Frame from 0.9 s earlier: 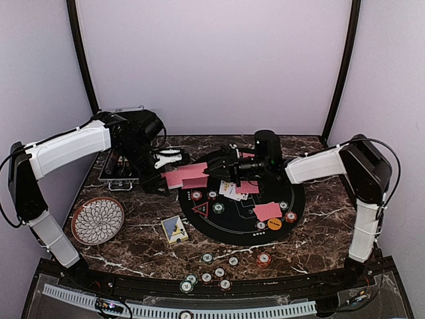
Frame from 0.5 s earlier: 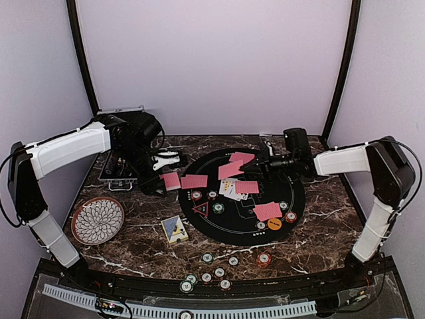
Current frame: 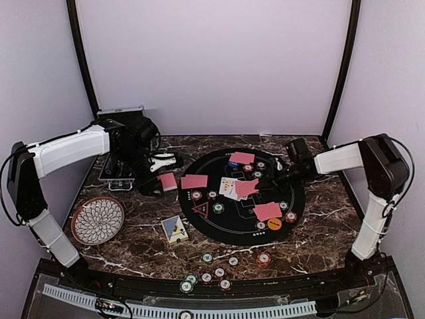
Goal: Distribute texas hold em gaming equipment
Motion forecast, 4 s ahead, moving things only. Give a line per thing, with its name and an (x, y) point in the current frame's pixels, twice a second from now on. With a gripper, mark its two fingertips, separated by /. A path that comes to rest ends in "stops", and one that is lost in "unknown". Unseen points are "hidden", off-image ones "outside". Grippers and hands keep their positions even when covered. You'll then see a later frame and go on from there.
red-backed card deck: (167, 182) (161, 189) (163, 197) (165, 204) (163, 207) (159, 208) stops
left gripper: (170, 173)/(163, 191) (165, 182)/(157, 198) (167, 189)/(160, 205) (169, 194)/(161, 211) (172, 183)/(160, 207) (144, 147)/(143, 169) (134, 165)/(133, 182) (127, 175)/(125, 188) (122, 177)/(121, 190)
right gripper: (256, 185)/(257, 188) (262, 183)/(261, 193) (265, 174)/(264, 184) (269, 164)/(268, 173) (276, 157)/(275, 166) (309, 157)/(309, 167) (321, 171)/(321, 180) (325, 177)/(326, 185) (322, 176)/(324, 183)

